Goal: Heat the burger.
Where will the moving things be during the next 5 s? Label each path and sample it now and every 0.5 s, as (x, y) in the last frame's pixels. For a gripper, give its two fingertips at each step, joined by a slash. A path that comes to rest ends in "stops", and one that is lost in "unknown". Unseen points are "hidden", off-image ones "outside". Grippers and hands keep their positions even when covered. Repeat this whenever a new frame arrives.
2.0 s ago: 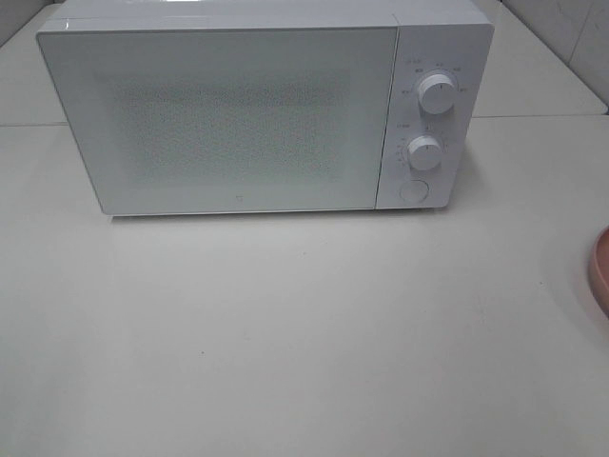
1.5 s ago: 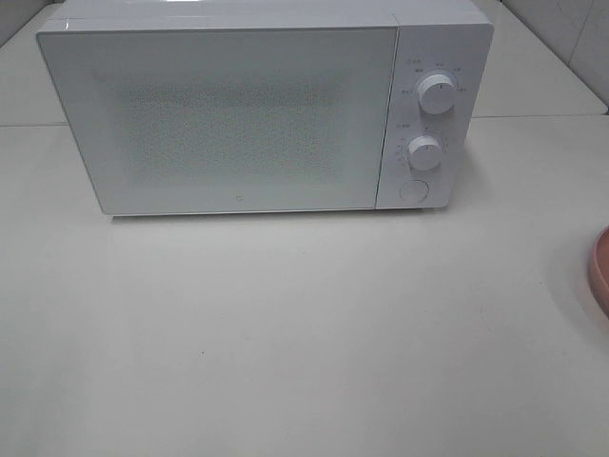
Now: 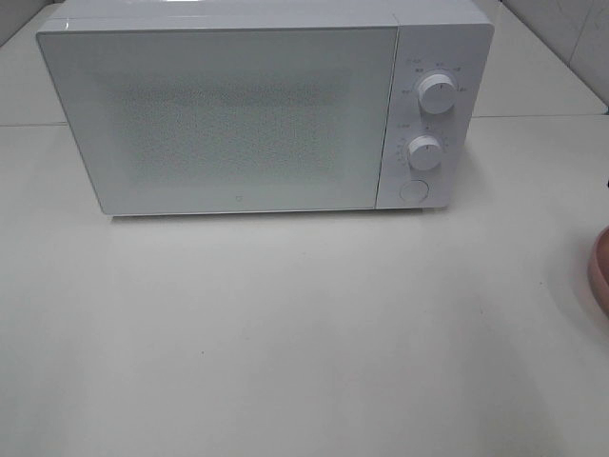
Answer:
black robot gripper: outside (561, 196)/(568, 182) (550, 195)/(556, 189) (515, 222)/(522, 214) (462, 208)/(465, 202) (433, 199)/(434, 193) (412, 203)/(413, 196) (407, 199)/(408, 192) (403, 194)/(405, 188) stops

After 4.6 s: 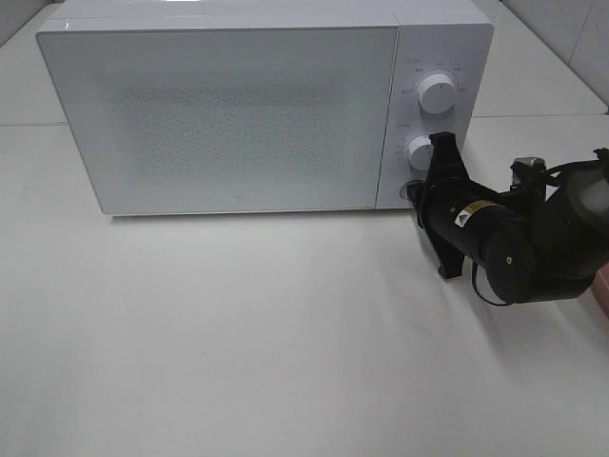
white microwave door: (229, 122) (229, 122) (229, 122) (224, 139) (213, 157) (183, 180) (153, 204) (141, 213) stops
black robot gripper: (408, 193)/(410, 187) (406, 193)/(408, 187) (408, 196)/(410, 189) (404, 195)/(406, 188) (401, 193)/(404, 187) (402, 193)/(405, 186) (404, 192)/(406, 186) (407, 192)/(409, 185) (426, 206)/(428, 199) (448, 216)/(454, 207) (465, 259)/(472, 245)

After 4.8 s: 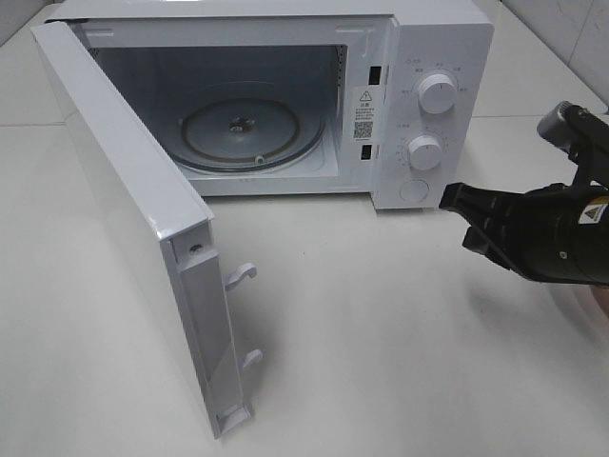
black robot gripper: (464, 244)/(472, 231) (466, 281)/(471, 267) (497, 256)/(503, 241) (569, 264)/(579, 245) (568, 293)/(601, 257) (573, 302)/(606, 268) (587, 305)/(607, 274) (601, 307)/(607, 281) (607, 308)/(607, 287) stops

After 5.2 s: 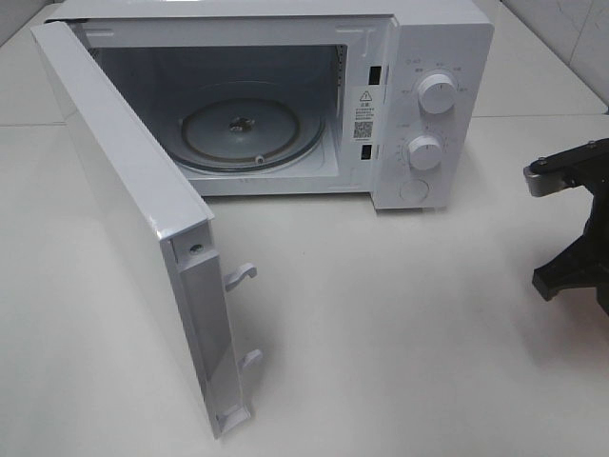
pink plate: hidden (607, 281) (577, 291) (480, 268) (394, 257) (362, 251) (328, 222) (305, 205) (299, 191) (288, 179) (270, 167)
burger: hidden hidden (582, 248) (468, 215) (363, 205) (329, 207) (301, 178) (282, 164) (277, 153) (267, 143) (250, 132)
black robot gripper: (607, 305)/(607, 288) (607, 307)/(607, 290) (585, 317)/(588, 300) (519, 292)/(521, 275) (447, 283)/(451, 267) (420, 271)/(423, 255) (379, 243)/(383, 228) (353, 224)/(356, 210) (345, 210)/(349, 197) (333, 197)/(337, 184) (312, 185)/(316, 172)

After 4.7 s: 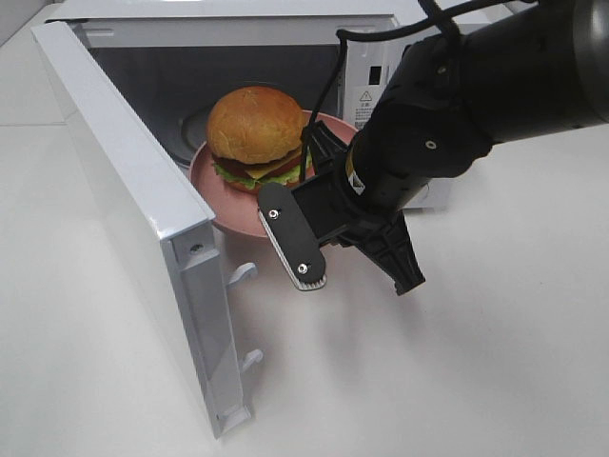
pink plate: (279, 174) (265, 162) (250, 150) (233, 139) (234, 130) (243, 125) (244, 122) stops
burger: (258, 140) (245, 126) (231, 112) (214, 103) (216, 96) (228, 92) stops
black robot gripper: (324, 192)/(327, 179) (304, 180)/(308, 167) (285, 168)/(288, 155) (264, 155)/(267, 144) (261, 149)/(264, 137) (267, 143)/(270, 131) (268, 141)/(271, 130) (270, 139)/(272, 128) (268, 138)/(271, 127) (264, 138)/(266, 127) (263, 144)/(265, 130)

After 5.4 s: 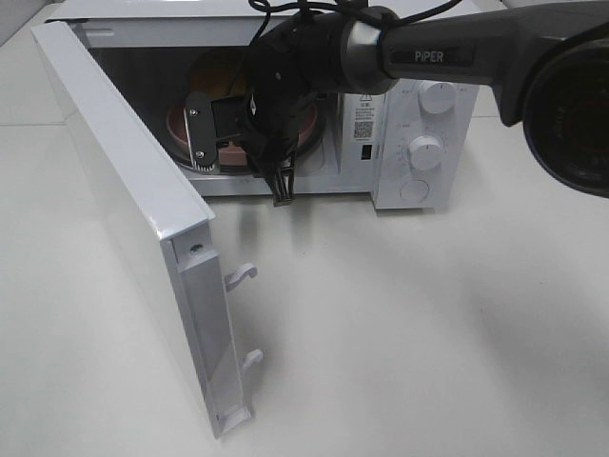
black robot gripper: (263, 149)/(265, 133) (260, 176)/(263, 138) (259, 170)/(263, 134) (262, 169)/(266, 135) (276, 187)/(279, 154) (307, 209)/(310, 178) (356, 230)/(358, 202) (434, 249)/(441, 218) (515, 255)/(526, 223) outside outside

